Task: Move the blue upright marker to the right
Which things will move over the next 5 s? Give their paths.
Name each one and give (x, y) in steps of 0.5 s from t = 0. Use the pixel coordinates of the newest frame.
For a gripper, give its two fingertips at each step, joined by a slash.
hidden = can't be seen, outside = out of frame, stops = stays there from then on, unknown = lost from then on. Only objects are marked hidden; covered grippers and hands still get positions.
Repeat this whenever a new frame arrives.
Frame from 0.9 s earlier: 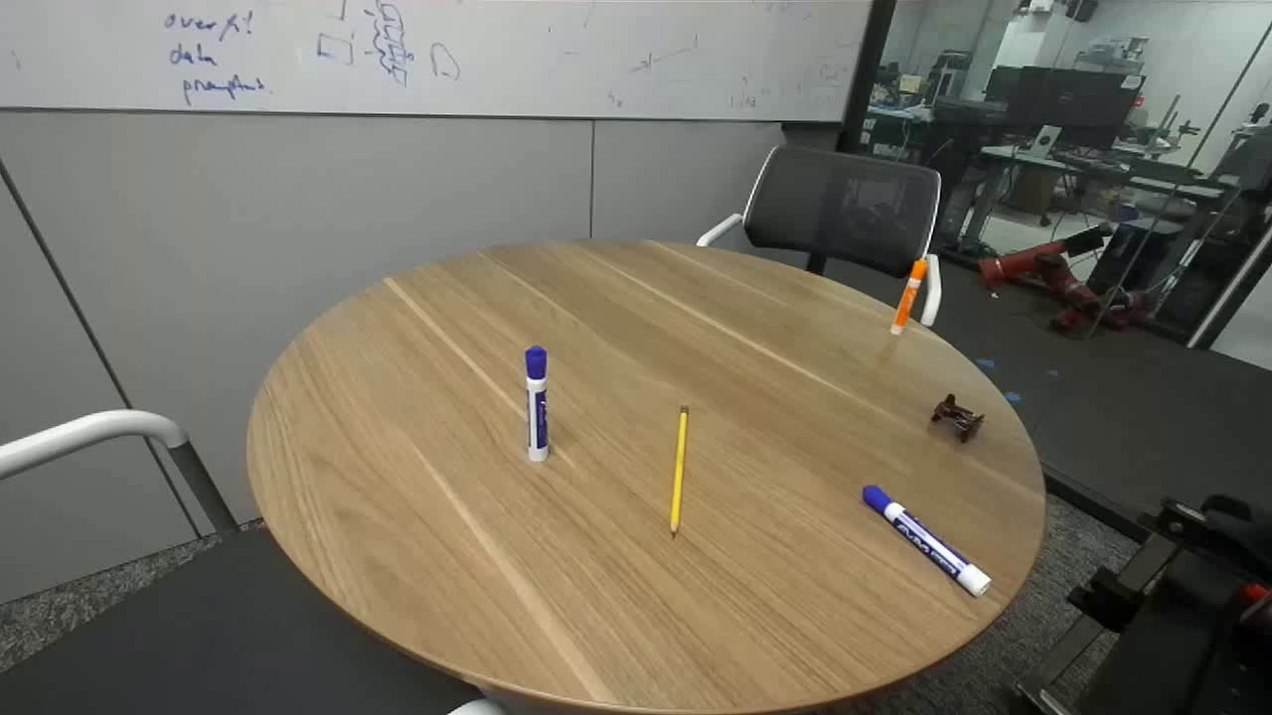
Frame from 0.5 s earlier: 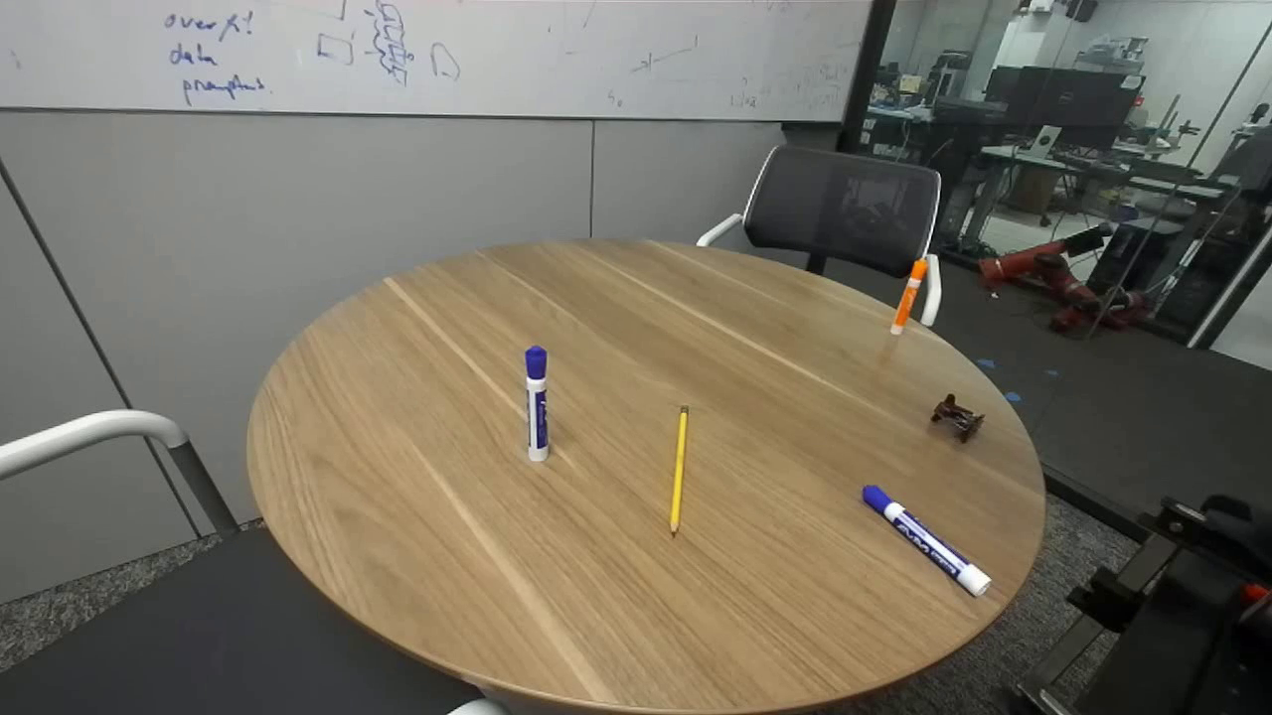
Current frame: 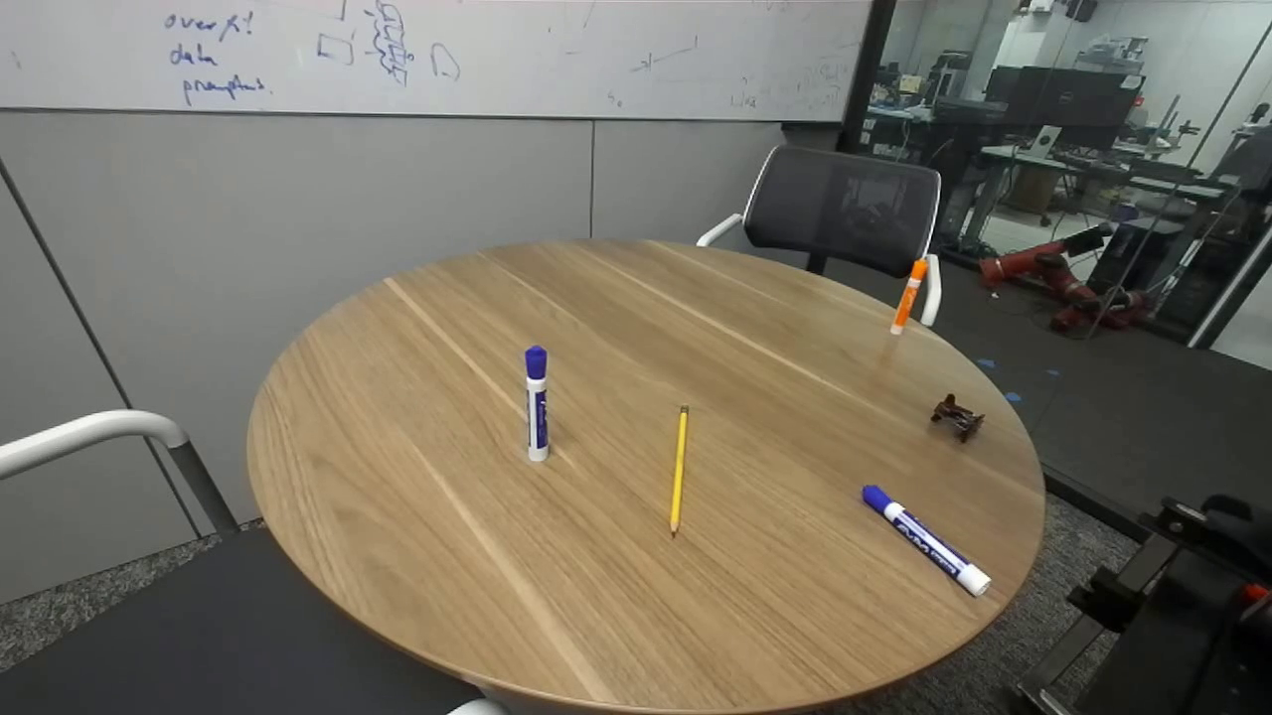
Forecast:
blue-capped white marker: (537, 403) (537, 403) (537, 403) (537, 403) (537, 403) (536, 403) (530, 397) (526, 349) (629, 247) (776, 234) (799, 278)
gripper: outside (993, 149)/(895, 180) (746, 293)/(625, 307) (662, 317)/(554, 319) (601, 356)/(495, 358) (572, 371)/(469, 372) (541, 389)/(493, 389) (527, 345)/(506, 344) (652, 209)/(635, 206) (796, 225)/(781, 223) (808, 273)/(794, 271)

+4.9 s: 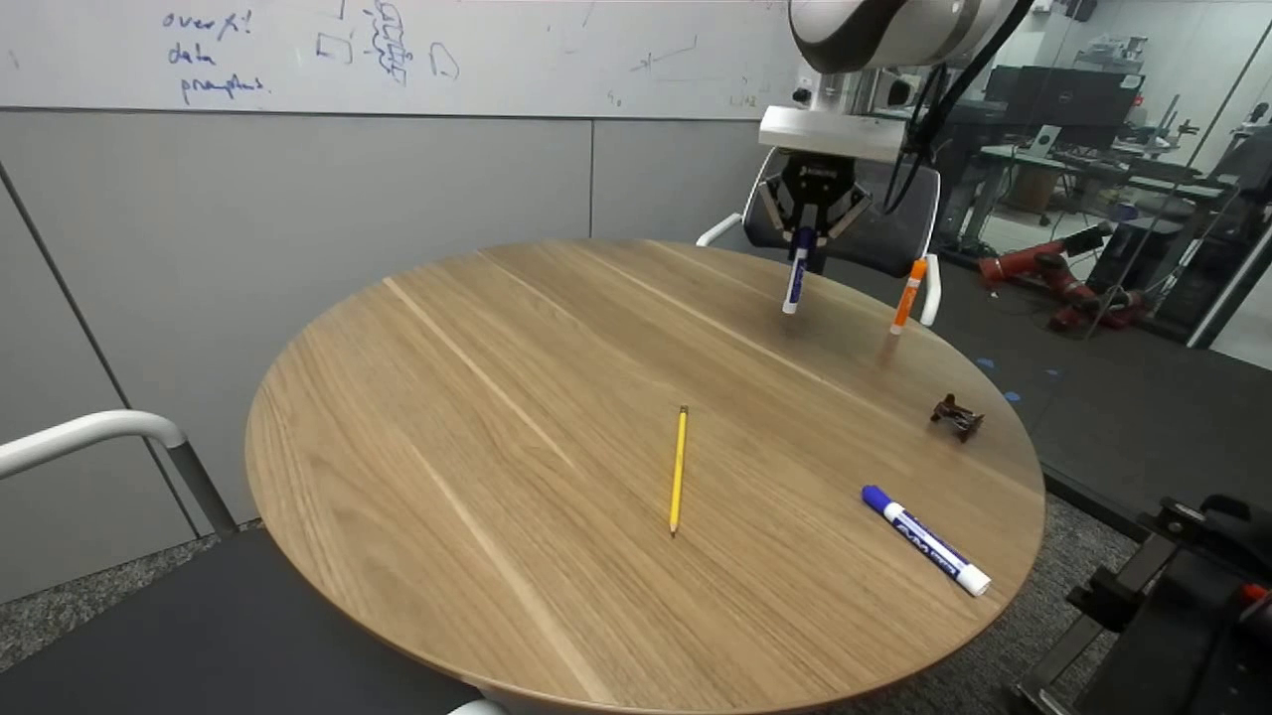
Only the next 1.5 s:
blue-capped white marker: (799, 270) (797, 298) (800, 311) (804, 312)
gripper: (809, 262)/(795, 260) (808, 292)/(794, 289) (811, 304)/(798, 302) (825, 297)/(784, 291)

